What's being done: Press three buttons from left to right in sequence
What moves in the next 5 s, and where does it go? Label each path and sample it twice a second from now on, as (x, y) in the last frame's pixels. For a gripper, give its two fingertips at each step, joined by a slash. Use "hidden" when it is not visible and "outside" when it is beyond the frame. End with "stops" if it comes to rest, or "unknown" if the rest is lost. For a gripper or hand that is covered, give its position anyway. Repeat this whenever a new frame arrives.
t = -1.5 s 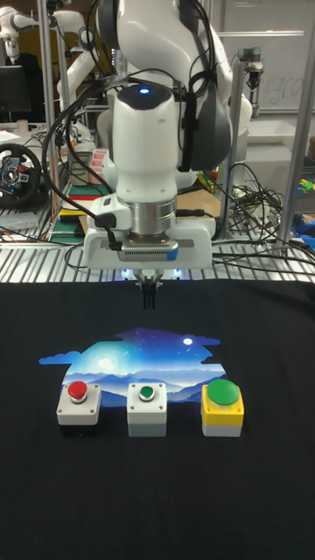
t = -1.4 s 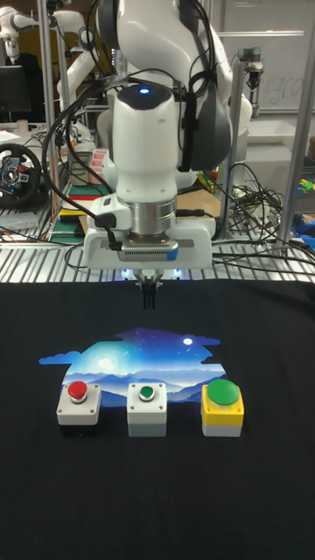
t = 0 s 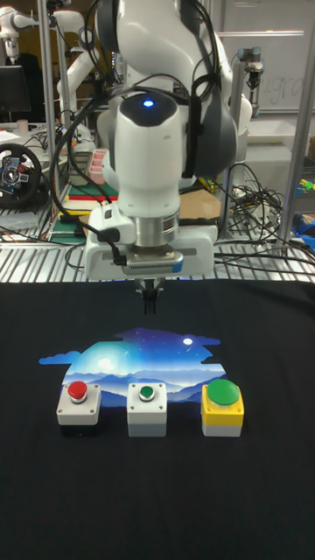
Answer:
robot gripper: (146, 313)/(154, 313) (130, 328)/(138, 328) (115, 344)/(122, 343) (99, 359)/(106, 358) (81, 377)/(88, 376) (84, 375)/(90, 374) (87, 372)/(94, 371) (94, 369)/(101, 369) (114, 369)/(121, 369) (134, 369)/(141, 369) (114, 374)/(121, 374)

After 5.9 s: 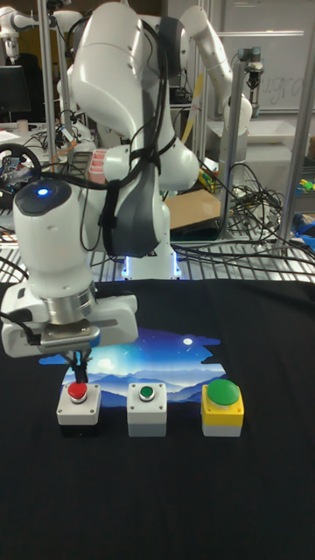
robot gripper: (79, 383)/(86, 382) (84, 382)/(91, 382) (89, 381)/(96, 381) (91, 381)/(98, 381) (87, 382)/(94, 383) (79, 381)/(86, 381) (71, 379)/(78, 379) (64, 377)/(70, 377) (66, 381)/(73, 380) (68, 384)/(75, 384) (71, 388)/(78, 387)

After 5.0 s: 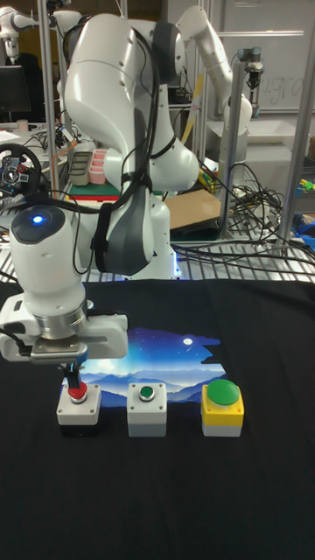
robot gripper: (71, 388)/(78, 387) (71, 389)/(78, 389) (72, 391)/(79, 390) (71, 392)/(78, 391) (71, 391)/(78, 391) (72, 391)/(79, 390) (73, 390)/(80, 389) (73, 392)/(79, 392) (73, 391)/(80, 391) (74, 389)/(81, 388) (80, 384)/(87, 384)

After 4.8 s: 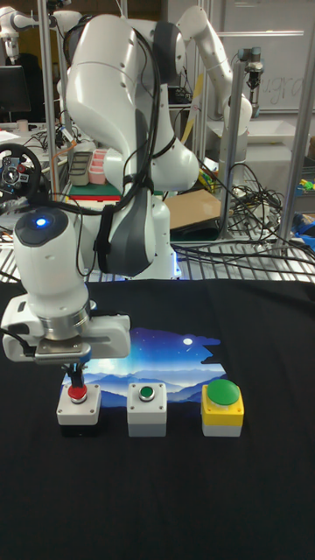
robot gripper: (75, 387)/(82, 386) (87, 381)/(94, 381) (99, 375)/(106, 375) (107, 373)/(114, 373) (113, 373)/(120, 373) (116, 370)/(123, 371) (115, 370)/(122, 370) (117, 370)/(123, 370) (118, 370)/(125, 370) (121, 371)/(128, 371) (123, 372)/(130, 372)

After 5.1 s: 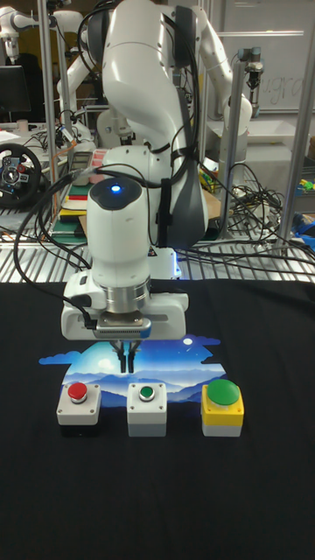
robot gripper: (124, 372)/(131, 372) (115, 372)/(140, 372) (105, 372)/(149, 372) (105, 373)/(156, 374) (114, 376)/(164, 377) (122, 379)/(172, 381) (131, 380)/(181, 382) (140, 382)/(190, 383) (142, 384)/(192, 384) (143, 383)/(193, 382) (144, 383)/(195, 381)

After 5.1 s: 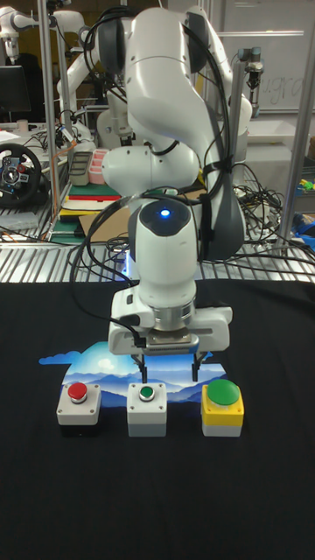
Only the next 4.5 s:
robot gripper: (145, 382)/(195, 380) (146, 384)/(196, 382) (146, 386)/(196, 383) (147, 388)/(197, 385) (148, 391)/(198, 388) (148, 392)/(197, 389) stops

